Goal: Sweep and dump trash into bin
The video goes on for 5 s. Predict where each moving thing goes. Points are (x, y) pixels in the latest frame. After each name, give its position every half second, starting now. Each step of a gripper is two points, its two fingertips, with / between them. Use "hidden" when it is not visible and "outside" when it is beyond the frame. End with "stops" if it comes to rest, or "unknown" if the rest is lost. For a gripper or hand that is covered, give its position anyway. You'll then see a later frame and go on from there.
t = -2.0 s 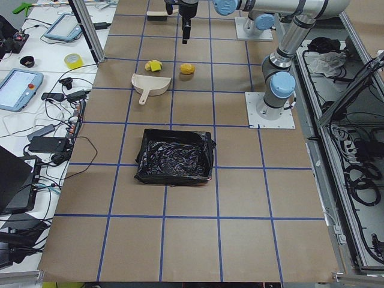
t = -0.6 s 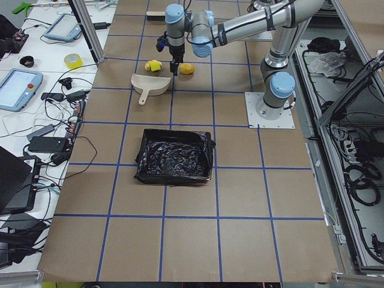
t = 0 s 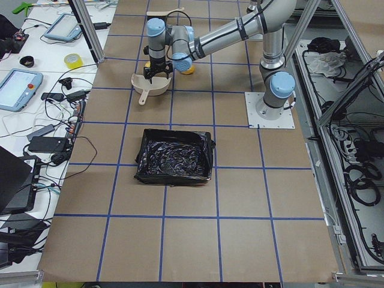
hand brush with black bristles: (163, 15) (163, 15) (163, 15) (163, 15) (163, 15) (162, 20) (161, 24) (160, 29) (160, 39) (160, 50) (160, 60)
robot's left gripper: (152, 83)/(167, 79) (143, 90)/(159, 91) (139, 95)/(154, 97) (139, 97)/(154, 99) (143, 99)/(149, 99) stops
robot's right gripper: outside (175, 10)/(174, 2) (176, 13)/(176, 5) (179, 16)/(178, 9) (179, 16)/(179, 12) (179, 15)/(179, 13) (176, 18)/(176, 16) (177, 31)/(177, 29) (180, 45)/(180, 42) (180, 55)/(180, 53) (179, 66)/(179, 63)

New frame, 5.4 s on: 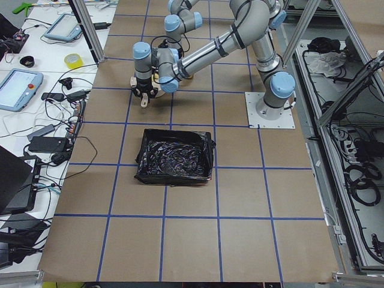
beige dustpan: (149, 89) (149, 89) (157, 89) (166, 89) (176, 90) (186, 91) (192, 91) (192, 91) (191, 91) (190, 91) (185, 90)
hand brush with black bristles: (161, 67) (161, 72) (161, 58) (160, 41) (171, 46) (183, 54) (190, 62) (189, 69) (188, 75) (187, 80) (178, 60)
yellow-green sponge: (155, 76) hidden hidden hidden hidden hidden (185, 87) (184, 87) (184, 87) (184, 87) (177, 87)
orange-yellow potato-like lump: (187, 74) (187, 74) hidden hidden hidden hidden hidden hidden (196, 82) (197, 88) (194, 86)
robot's left gripper: (143, 102)/(149, 102) (143, 102)/(149, 102) (144, 101)/(149, 101) (160, 101)/(165, 102) (182, 103)/(188, 103) (189, 104)/(194, 104) (188, 104)/(194, 104) stops
robot's right gripper: (178, 75)/(179, 72) (178, 82)/(179, 79) (178, 71)/(179, 68) (178, 45)/(179, 42) (193, 42)/(194, 39) (206, 55)/(206, 53) (207, 64)/(208, 61) (207, 71)/(208, 68) (206, 84)/(207, 81) (206, 86)/(207, 83) (204, 77)/(205, 74)

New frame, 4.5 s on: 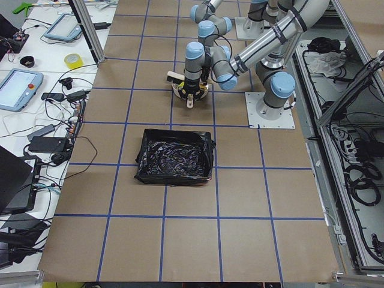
beige dustpan: (190, 91) (185, 90) (179, 89) (179, 99) (183, 119) (182, 133) (181, 147) (163, 139) (143, 124) (135, 96) (138, 92)
hand brush with black bristles: (187, 80) (178, 60) (170, 40) (161, 20) (156, 9) (158, 11) (159, 12) (161, 12) (163, 12) stops
yellow-green sponge: (184, 87) (177, 87) (170, 86) (169, 96) (172, 111) hidden hidden hidden (173, 142) stops
orange-yellow potato-like lump: (197, 88) (194, 86) (191, 85) (192, 94) (197, 109) hidden hidden hidden (189, 146) stops
robot's left gripper: (187, 103)/(193, 103) (186, 103)/(191, 103) (178, 103)/(184, 103) (177, 114)/(184, 114) (185, 149)/(193, 148) (185, 174)/(194, 173) (170, 157)/(179, 155) (158, 140)/(166, 139) (129, 127)/(137, 129) (126, 109)/(133, 111) (134, 104)/(140, 104)
robot's right gripper: (206, 86)/(207, 83) (204, 77)/(205, 74) (192, 52)/(193, 49) (178, 22)/(179, 19) (172, 7)/(173, 5) (171, 9)/(171, 7) (174, 12)/(175, 10) (176, 11)/(176, 9) (178, 11)/(179, 9) stops

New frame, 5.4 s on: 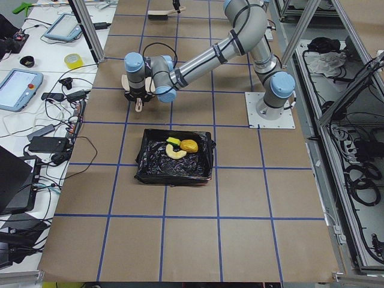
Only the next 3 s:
beige dustpan: (140, 89) (143, 90) (147, 90) (150, 91) stops
robot's left gripper: (138, 104)/(143, 105) (142, 104)/(147, 104) (144, 105)/(150, 105) (142, 100)/(153, 100) (151, 72)/(164, 68) (175, 55)/(186, 47) (185, 52)/(189, 40)
robot's right gripper: (180, 14)/(180, 7) (179, 12)/(179, 5) (172, 2)/outside outside outside outside outside

